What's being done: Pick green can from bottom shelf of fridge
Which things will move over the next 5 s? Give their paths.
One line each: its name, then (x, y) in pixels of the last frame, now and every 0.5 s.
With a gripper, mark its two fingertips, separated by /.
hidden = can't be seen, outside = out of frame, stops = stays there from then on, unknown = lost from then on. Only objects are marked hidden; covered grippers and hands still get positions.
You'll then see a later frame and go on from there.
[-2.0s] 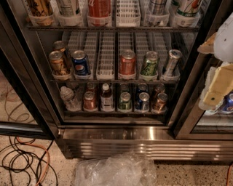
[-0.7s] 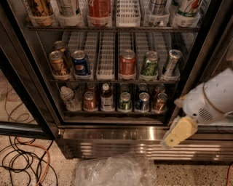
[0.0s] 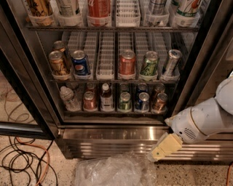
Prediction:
robot gripper: (150, 159)/(166, 121) (149, 161)/(166, 126) (146, 156)/(165, 126) (144, 149)/(165, 121) (141, 154)/(163, 125) (137, 153)/(160, 123) (137, 148)/(160, 121) (138, 143)/(158, 122) (137, 140)/(159, 117) (135, 130)/(161, 111) (136, 126)/(159, 110)

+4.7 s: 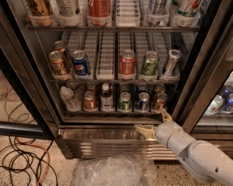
robot gripper: (135, 126)/(162, 109) (136, 126)/(157, 111) (131, 131)/(150, 118) (125, 135)/(143, 123) (123, 133)/(138, 124) (121, 132)/(137, 121) (117, 129)/(135, 116) (115, 127)/(134, 114) (115, 128)/(134, 114) (114, 122)/(132, 109) (113, 117)/(130, 104)

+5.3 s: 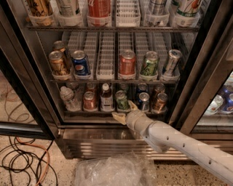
green can: (122, 100) (121, 100) (121, 99) (120, 100) (118, 103) (119, 103) (119, 102) (119, 101) (119, 96) (121, 94) (122, 93)
dark drink bottle with white cap: (107, 98) (107, 98) (106, 98) (106, 98) (106, 97) (107, 96) (108, 96) (108, 95) (108, 94) stops
robot gripper: (112, 113)/(129, 101) (110, 113)/(129, 99) (109, 113)/(129, 98) (108, 111)/(128, 96) (107, 108)/(125, 94) (109, 106)/(125, 94) (110, 104)/(126, 94) (110, 102)/(125, 93) (110, 97)/(123, 89) (111, 93)/(125, 86) (113, 91)/(126, 85)

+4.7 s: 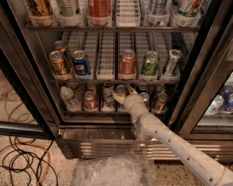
green can: (122, 93) (122, 93) (126, 92) (129, 91) (132, 91) (133, 93) (136, 96) (138, 100) (141, 104) (145, 102) (141, 106)
robot gripper: (113, 91)/(126, 85) (113, 91)/(127, 85) (117, 86)/(133, 84) (121, 84)/(135, 83) (123, 84)/(137, 82) (124, 84)/(139, 83) (127, 86)/(141, 84) (131, 90)/(143, 87) (134, 94)/(145, 90) (138, 92)/(149, 89) (134, 97)/(143, 92)

